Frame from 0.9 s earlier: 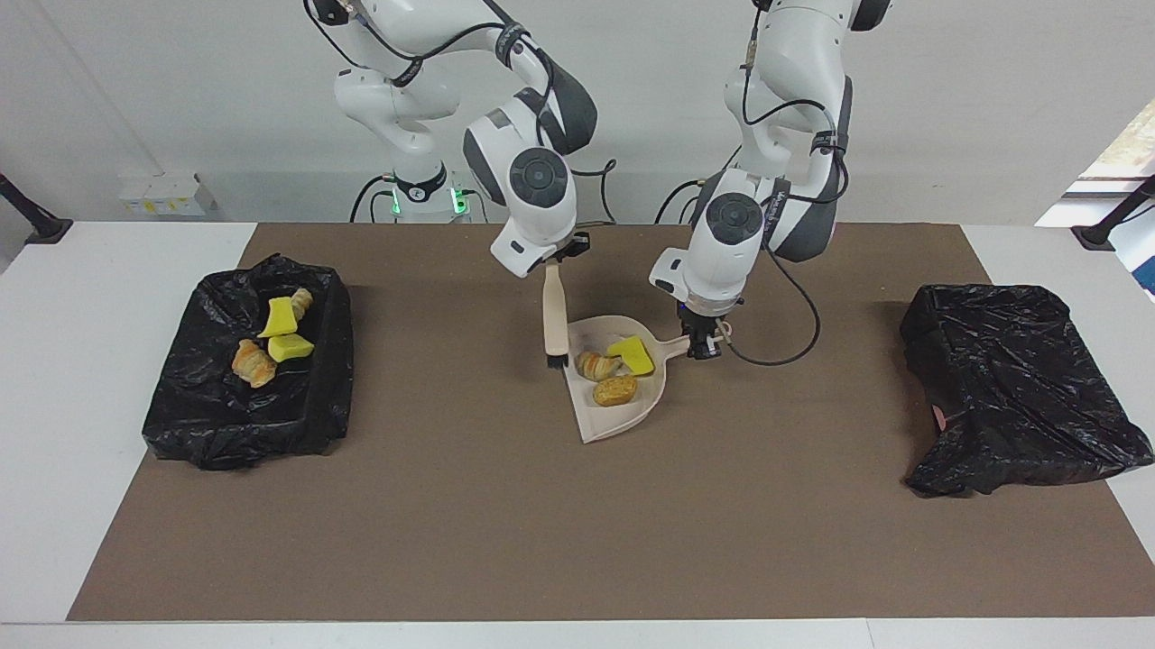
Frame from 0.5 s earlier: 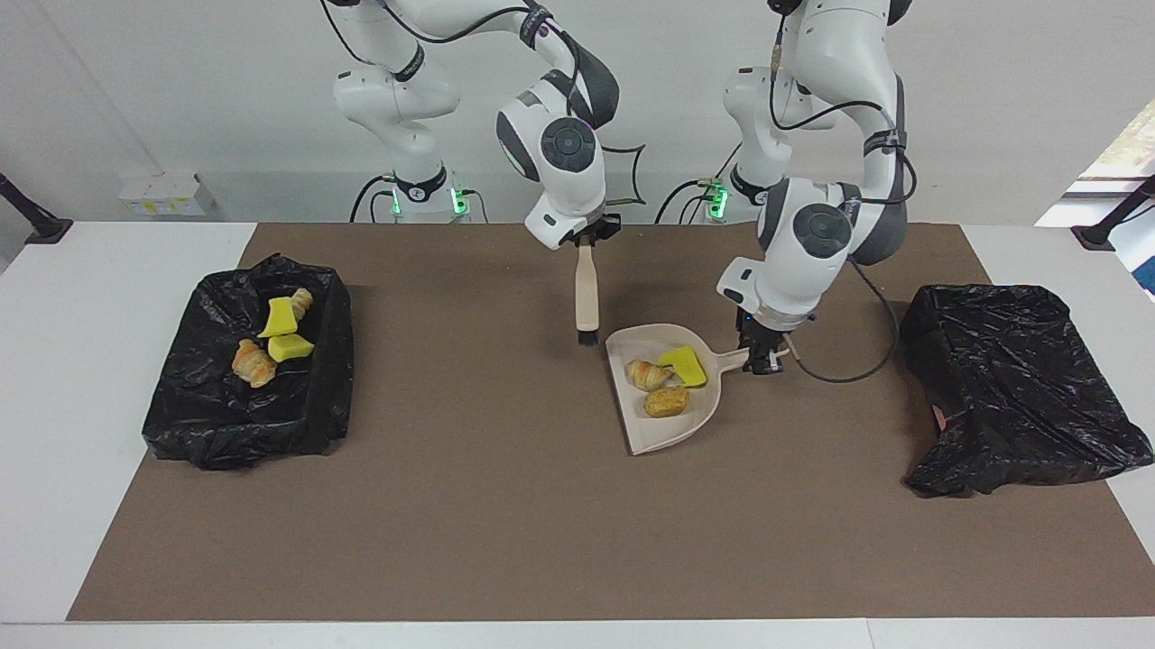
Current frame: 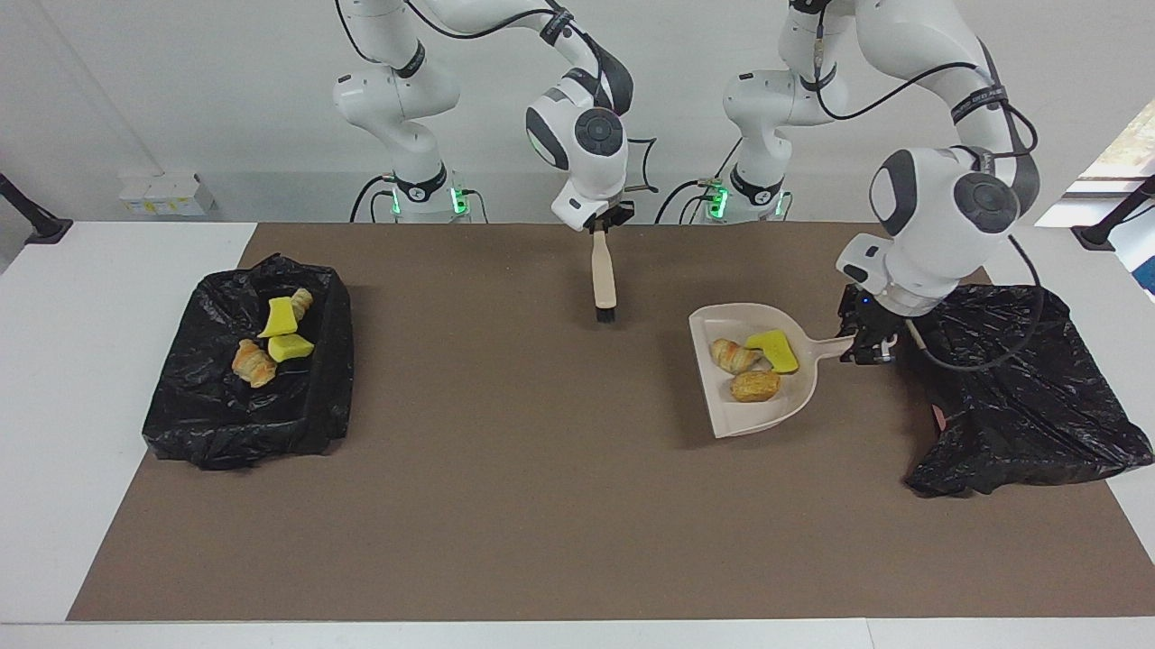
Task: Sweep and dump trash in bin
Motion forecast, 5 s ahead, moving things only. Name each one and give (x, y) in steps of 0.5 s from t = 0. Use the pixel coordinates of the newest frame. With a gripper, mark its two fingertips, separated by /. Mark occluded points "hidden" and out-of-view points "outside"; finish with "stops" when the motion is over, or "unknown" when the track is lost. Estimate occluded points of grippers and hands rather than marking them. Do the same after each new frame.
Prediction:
beige dustpan: (756, 366) (848, 337) (943, 313) (1027, 313) (1085, 328) (1108, 330) (1119, 320) (1119, 315) (1120, 313) (1111, 312) (1055, 327)
yellow sponge piece: (774, 348) (864, 325) (959, 301) (1039, 296) (1079, 310) (1077, 323) (1076, 322) (1077, 320) (1075, 327) (1058, 384) (1051, 380)
pale croissant: (733, 355) (823, 328) (915, 304) (992, 306) (1014, 331) (990, 350) stops
golden bread roll: (754, 384) (846, 357) (943, 331) (1026, 330) (1044, 363) (1008, 396) stops
robot's left gripper: (838, 344)/(844, 360) (946, 321)/(952, 337) (1036, 298)/(1043, 313) (1128, 276)/(1139, 291) outside outside outside outside outside outside (1139, 244)/outside
robot's right gripper: (592, 231)/(604, 231) (583, 233)/(594, 232) (577, 235)/(598, 234) (559, 256)/(594, 256) (525, 262)/(573, 263) (502, 275)/(553, 274) (413, 265)/(472, 266) (319, 218)/(384, 225) (299, 205)/(364, 213) stops

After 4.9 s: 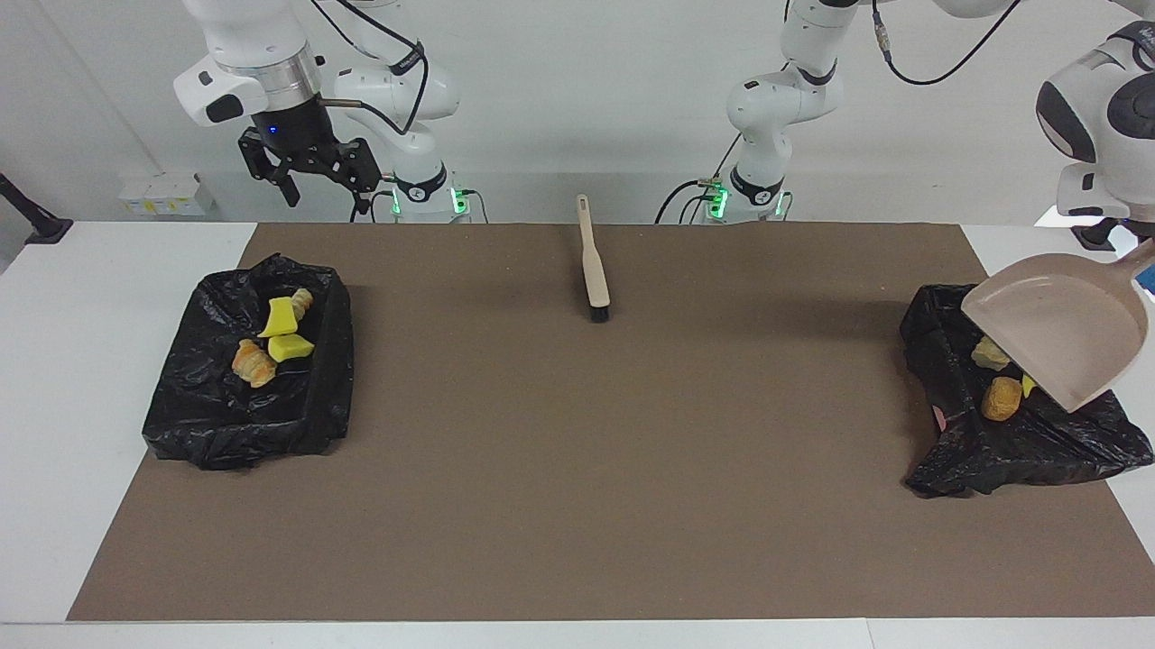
beige dustpan: (1065, 324) (980, 350) (885, 371) (766, 373) (635, 382) (600, 392) (595, 400) stops
robot's left gripper: (1151, 241)/outside (1052, 268)/(1072, 280) (928, 285)/(949, 293) (792, 289)/(811, 294) (647, 303)/(664, 306) (595, 318)/(612, 320) (582, 333)/(604, 335) (586, 329)/(635, 332) (681, 345)/(731, 350) (803, 330)/(859, 337) (883, 284)/(939, 284)

